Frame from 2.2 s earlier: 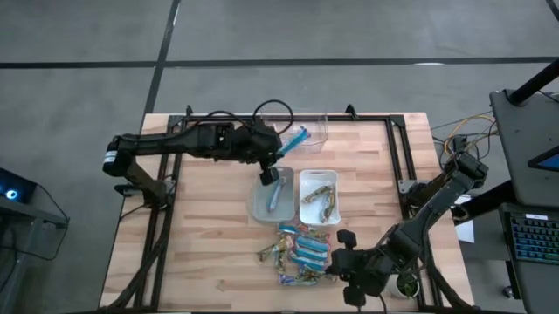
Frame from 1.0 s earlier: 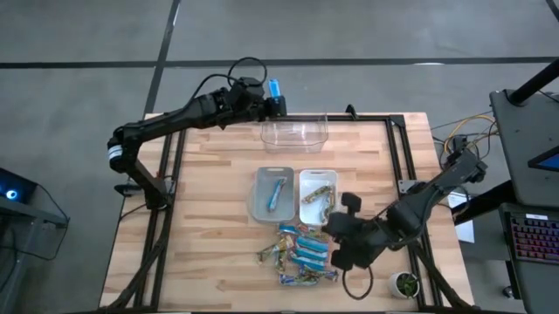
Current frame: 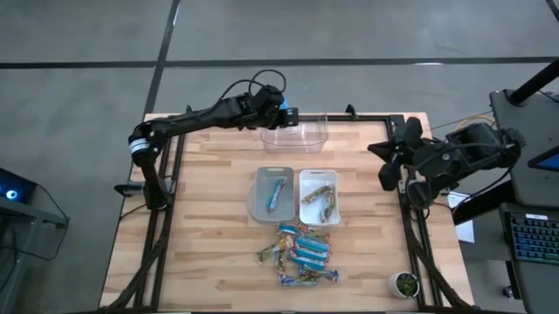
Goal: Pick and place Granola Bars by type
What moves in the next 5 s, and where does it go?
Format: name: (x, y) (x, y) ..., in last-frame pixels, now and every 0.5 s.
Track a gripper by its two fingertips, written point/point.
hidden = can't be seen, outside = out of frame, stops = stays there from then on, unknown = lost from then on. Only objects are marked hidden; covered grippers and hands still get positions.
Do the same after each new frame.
blue wrapped granola bar: (282, 111) (281, 115) (277, 121) (273, 126) (273, 126) (274, 126) (274, 127) (275, 128) (275, 133) hidden (275, 136)
robot's left gripper: (286, 119)/(288, 119) (285, 121)/(287, 121) (279, 126)/(281, 126) (276, 133)/(279, 133) (276, 133)/(279, 133) (276, 133)/(279, 134) (277, 133)/(279, 133) (277, 133)/(280, 134) (274, 133)/(282, 134) (281, 135)/(281, 135) (290, 164)/(290, 164)
robot's right gripper: (368, 147)/(368, 147) (368, 148)/(368, 148) (368, 147)/(368, 147) (368, 148)/(368, 148) (368, 148)/(368, 148) (368, 148)/(368, 148) (368, 148)/(368, 148) (368, 148)/(368, 148) (367, 149)/(367, 148) (367, 149)/(367, 149) (363, 161)/(364, 161)

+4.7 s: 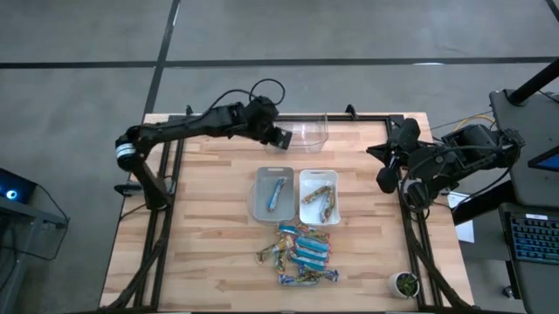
robot's left gripper: (285, 139)/(285, 139) (287, 179)/(287, 179) (279, 190)/(279, 190) (275, 189)/(275, 189) (271, 198)/(271, 198) (256, 202)/(256, 202) (246, 195)/(246, 195) stops
robot's right gripper: (367, 150)/(367, 150) (356, 172)/(356, 172) (338, 218)/(338, 218) (336, 263)/(336, 260) (334, 283)/(335, 268) (331, 285)/(333, 269) (328, 286)/(329, 271) (329, 278)/(330, 264) stops

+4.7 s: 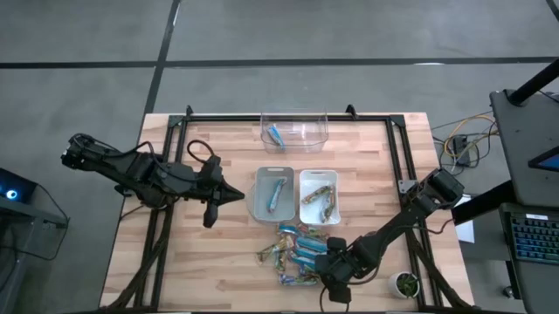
robot's right gripper: (327, 282)/(326, 269) (327, 282)/(327, 268) (329, 285)/(328, 272) (329, 286)/(329, 272) (327, 285)/(327, 271) (335, 292)/(334, 277) (336, 296)/(335, 281) (332, 292)/(331, 277) (329, 287)/(329, 274) (326, 287)/(327, 276) (327, 285)/(327, 278)

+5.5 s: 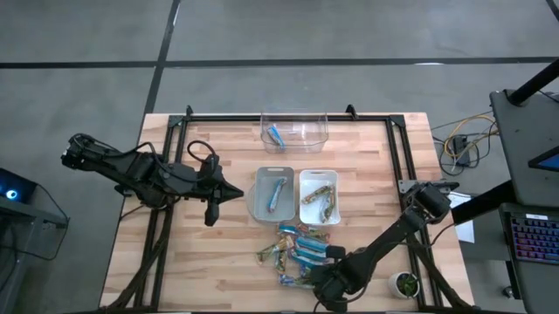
nut bar with dark blue ends: (319, 274) (314, 226) (310, 179) (306, 131) (301, 129) (297, 127) (293, 127) (293, 131) stops
robot's right gripper: (327, 282)/(327, 280) (323, 277)/(323, 275) (302, 214)/(303, 212) (295, 147)/(297, 146) (294, 128)/(295, 128) (289, 128)/(290, 128) (289, 128)/(290, 128) (289, 128)/(292, 128) (288, 128)/(295, 129) (286, 134)/(288, 133) (293, 156)/(293, 156)

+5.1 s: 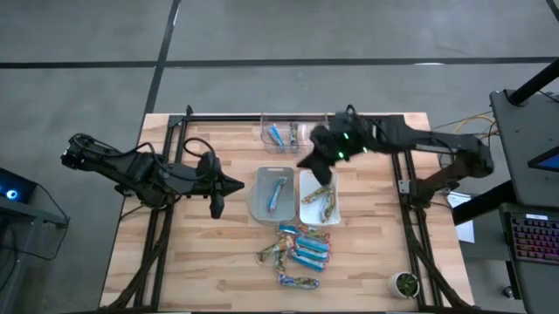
robot's left gripper: (244, 185)/(244, 185) (249, 191)/(249, 191) (257, 200)/(257, 200) (260, 209)/(260, 209) (261, 211)/(261, 220) (258, 227)/(256, 242) (258, 236)/(259, 250) (260, 234)/(265, 246) (266, 238)/(272, 250) stops
robot's right gripper: (297, 165)/(297, 165) (313, 220)/(313, 220) (314, 245)/(314, 245) (313, 250)/(313, 250) (312, 248)/(312, 248) (312, 247)/(312, 247) (317, 240)/(317, 240) (344, 210)/(344, 210) (370, 201)/(370, 201) stops

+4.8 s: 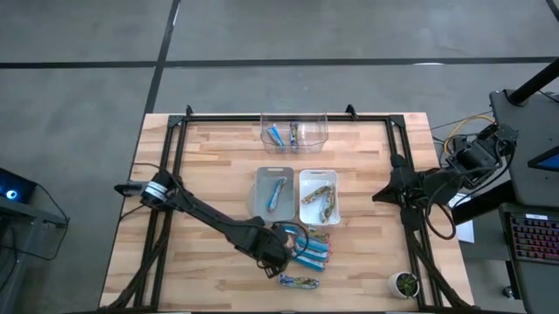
robot's left gripper: (269, 244)/(273, 255) (269, 242)/(274, 253) (267, 242)/(272, 252) (268, 243)/(272, 253) (262, 250)/(267, 260) (252, 253)/(258, 263) (258, 255)/(263, 266) (262, 251)/(267, 261) (264, 246)/(269, 256) (266, 247)/(268, 253) (265, 247)/(266, 252)

